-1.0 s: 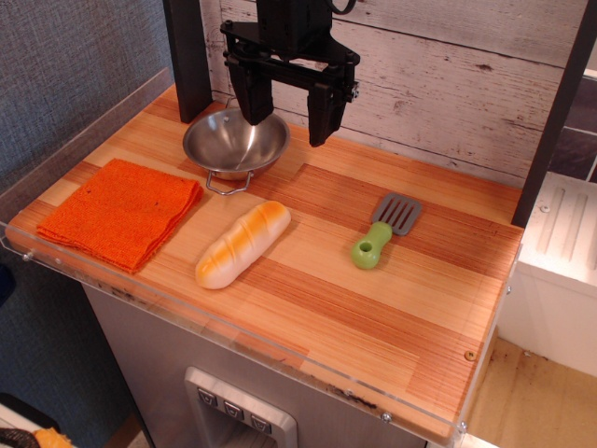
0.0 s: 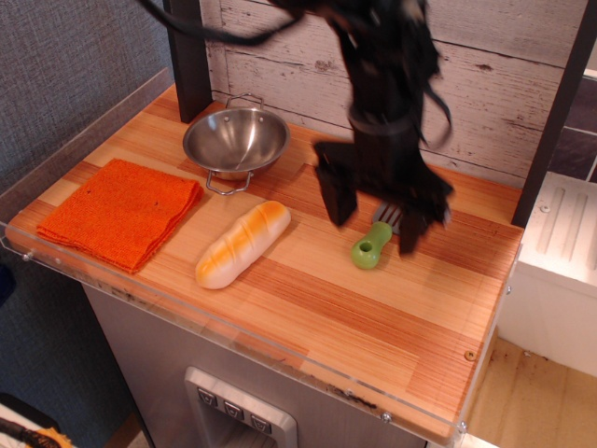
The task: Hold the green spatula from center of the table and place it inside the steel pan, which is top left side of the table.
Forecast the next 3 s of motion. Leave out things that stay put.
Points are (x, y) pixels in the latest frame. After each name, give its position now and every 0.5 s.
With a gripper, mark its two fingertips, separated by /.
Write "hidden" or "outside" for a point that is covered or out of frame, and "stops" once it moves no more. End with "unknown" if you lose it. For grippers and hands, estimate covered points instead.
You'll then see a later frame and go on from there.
green-handled spatula: (385, 231) (389, 234) (392, 235) (329, 168) (244, 116) (241, 153) (236, 155)
black robot gripper: (339, 226)/(406, 254) (347, 257)/(402, 282) (367, 252)/(397, 267) (305, 183)/(335, 197) (217, 133)/(249, 143) (226, 140)/(266, 148) (254, 135)/(316, 152)

